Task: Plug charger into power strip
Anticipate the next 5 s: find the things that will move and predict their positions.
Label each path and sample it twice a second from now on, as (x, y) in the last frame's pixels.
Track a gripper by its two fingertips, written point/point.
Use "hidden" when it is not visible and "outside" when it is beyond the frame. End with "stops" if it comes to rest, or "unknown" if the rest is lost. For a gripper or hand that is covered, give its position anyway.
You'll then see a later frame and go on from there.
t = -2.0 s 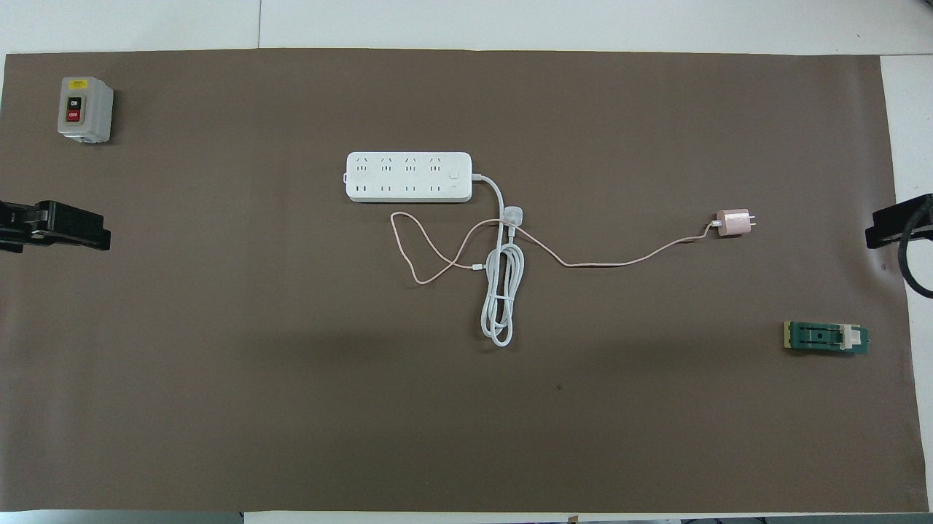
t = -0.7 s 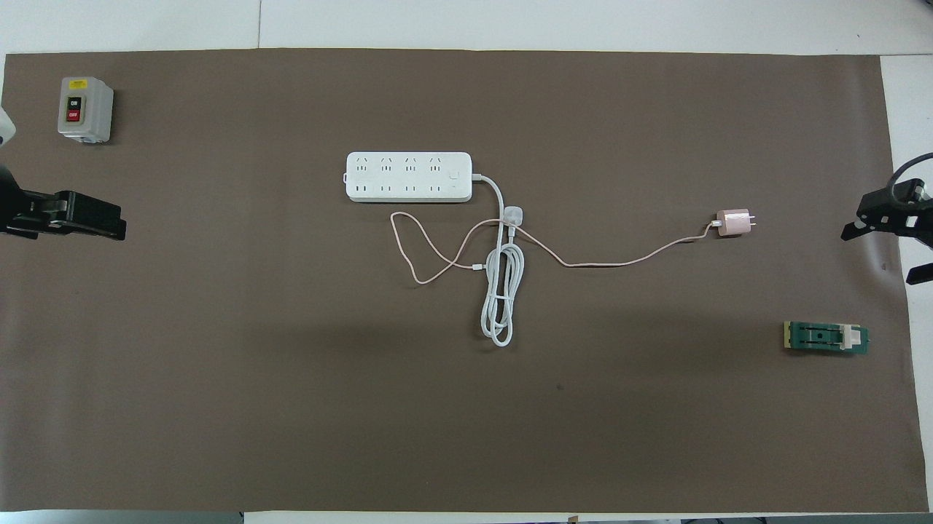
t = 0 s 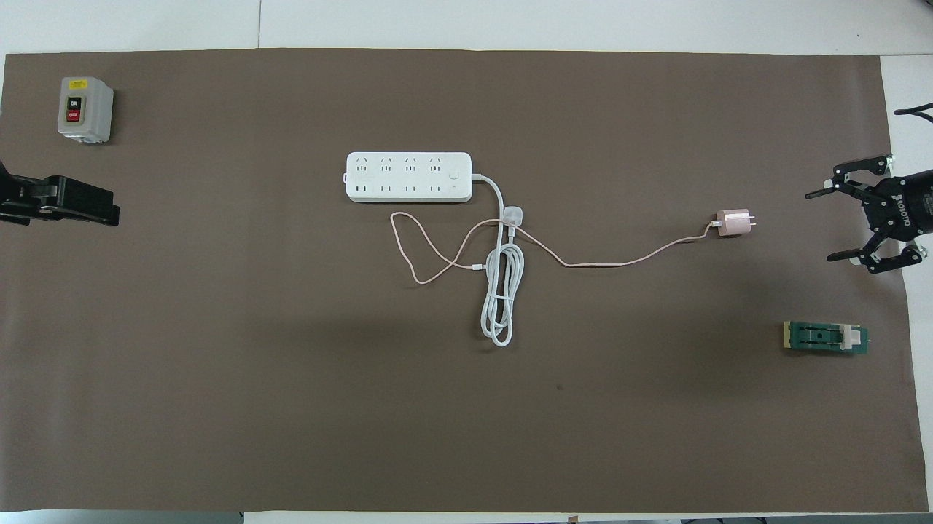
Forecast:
pink charger with cable: (735, 223) (735, 223) (735, 223) (735, 223) (733, 219) (716, 202) (637, 185) (500, 176) (436, 177) (411, 177) (410, 174)
left gripper: (118, 215)/(115, 220) (151, 202)/(148, 206) (216, 196)/(212, 201) (275, 184)/(240, 196) (342, 153)/(315, 185) (378, 149)/(369, 183) (392, 165)/(393, 192) (401, 177)/(407, 202) (403, 179)/(411, 204) (403, 176)/(408, 199) (403, 170)/(400, 190)
right gripper: (806, 196)/(828, 258) (752, 201)/(765, 257) (738, 200)/(750, 254) (731, 204)/(738, 247) (728, 206)/(732, 234) (713, 187)/(718, 217) (633, 167)/(638, 202) (497, 158)/(502, 194) (434, 159)/(439, 196) (410, 159)/(414, 196) (410, 155)/(413, 191)

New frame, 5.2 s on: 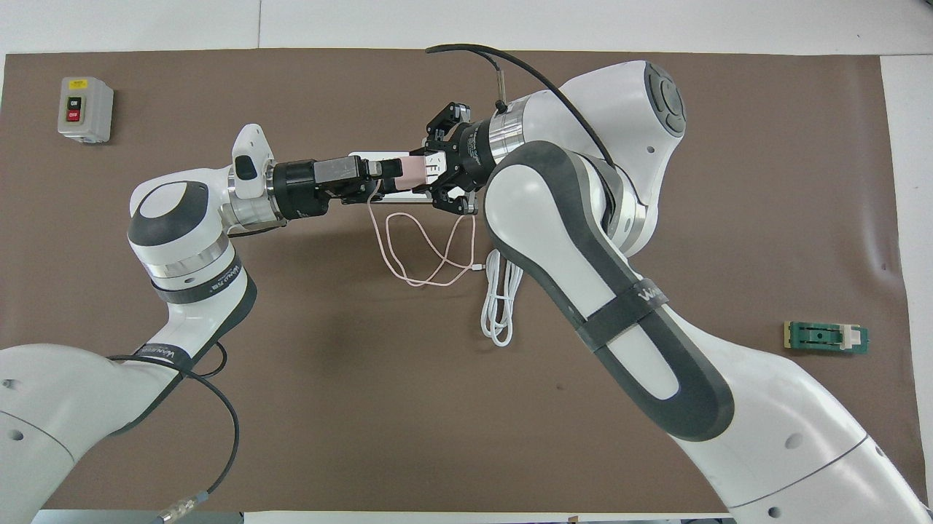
pink charger with cable: (410, 172) (410, 170) (410, 170) (393, 173) (330, 186) (237, 207) (151, 224) (100, 229) (111, 215) (172, 190) (232, 165)
left gripper: (402, 167)/(397, 185) (403, 159)/(391, 177) (411, 165)/(406, 175) (395, 168)/(391, 176) (335, 178)/(330, 186) (247, 196)/(238, 204) (165, 210)/(154, 219) (113, 212)/(102, 223) (123, 199)/(109, 212) (180, 176)/(165, 191) (237, 152)/(221, 170)
right gripper: (410, 153)/(413, 189) (410, 153)/(413, 189) (409, 151)/(412, 189) (417, 134)/(418, 188) (501, 89)/(498, 161) (606, 77)/(610, 150) (671, 112)/(703, 174) (744, 148)/(767, 178) (799, 175)/(801, 185) (823, 201)/(826, 211) (848, 228)/(850, 237)

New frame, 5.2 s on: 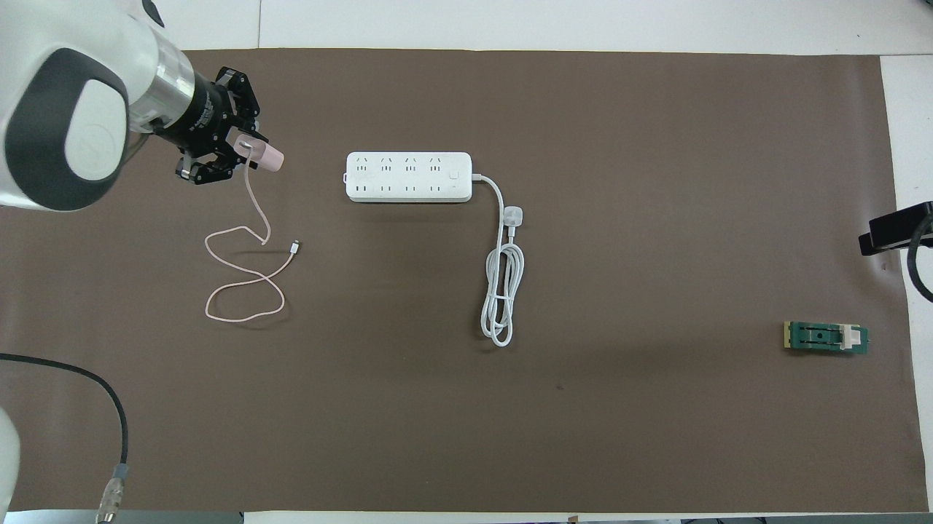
pink charger with cable: (261, 153) (310, 150) (339, 160) (347, 167) (350, 173) (353, 179) stops
left gripper: (264, 141)/(248, 160) (310, 140)/(303, 160) (338, 150)/(334, 171) (346, 157)/(342, 179) (349, 163)/(346, 185) (352, 168)/(350, 190) stops

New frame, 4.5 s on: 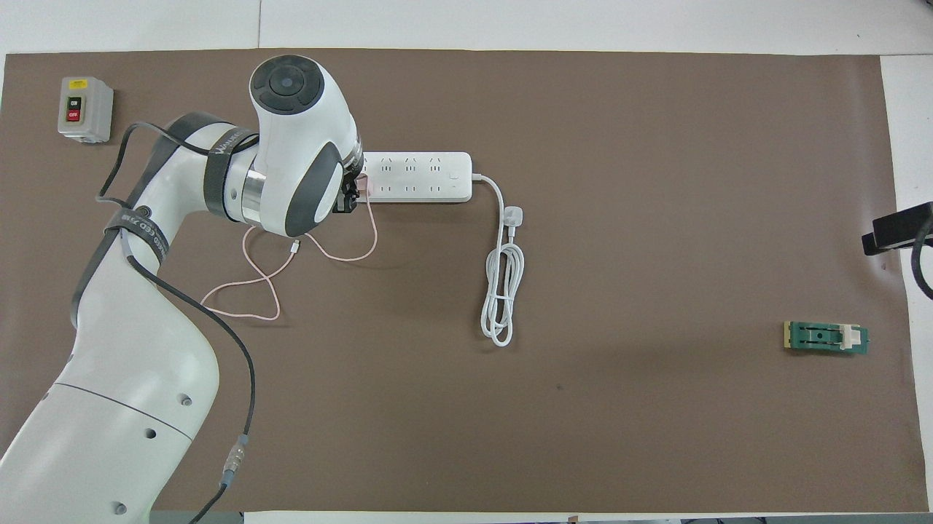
left gripper: (357, 173)/(354, 195) (357, 173)/(354, 195) (357, 166)/(352, 201) (357, 159)/(350, 208) (315, 131)/(298, 195) (162, 126)/(110, 182) (62, 168)/(53, 170) (61, 222)/(58, 228) (101, 249)/(98, 255) (136, 237)/(131, 241) (137, 236)/(133, 240)

